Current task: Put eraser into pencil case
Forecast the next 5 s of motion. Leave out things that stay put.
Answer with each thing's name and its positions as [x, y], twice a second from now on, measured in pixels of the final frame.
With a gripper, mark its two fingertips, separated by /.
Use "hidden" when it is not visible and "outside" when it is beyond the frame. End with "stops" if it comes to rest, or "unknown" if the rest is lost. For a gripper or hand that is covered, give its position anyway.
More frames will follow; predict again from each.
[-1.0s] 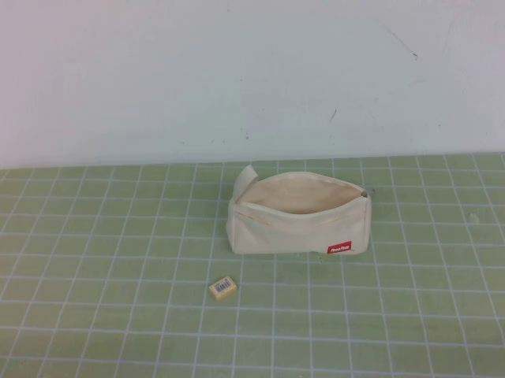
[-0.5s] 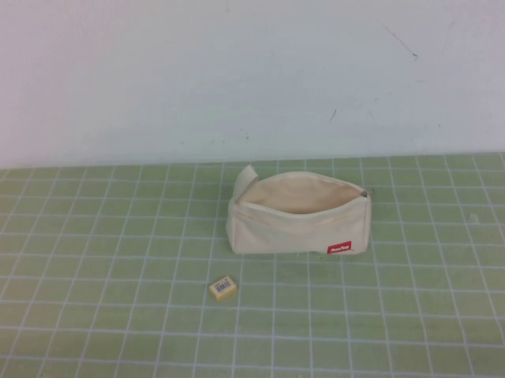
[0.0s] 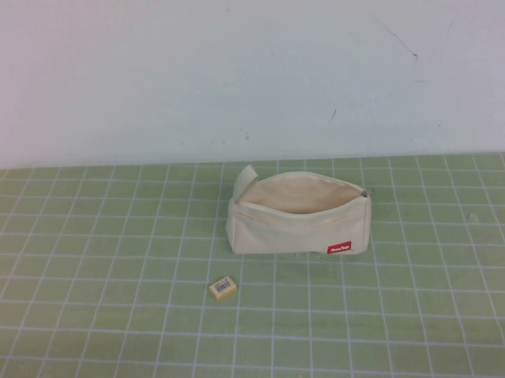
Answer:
small yellow eraser: [223, 288] [223, 288] [223, 288] [223, 288] [223, 288] [223, 288] hidden [226, 287] [295, 213] hidden hidden
robot's left gripper: outside outside outside outside [5, 248]/[5, 248] [182, 261]/[182, 261] [210, 271]/[231, 289] [216, 285]/[225, 294] [283, 212]/[294, 220] [304, 169]/[317, 181] [292, 73]/[296, 76]

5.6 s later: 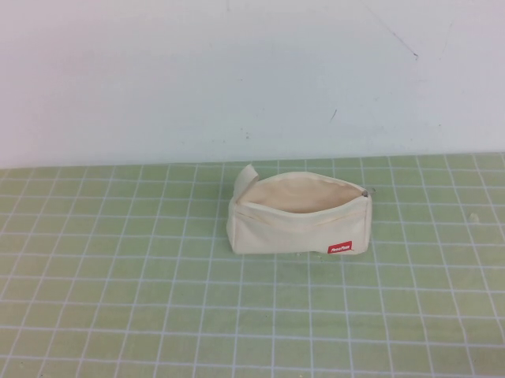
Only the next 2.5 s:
robot's left gripper: outside [93, 223]/[93, 223] [17, 321]/[18, 321] outside outside outside

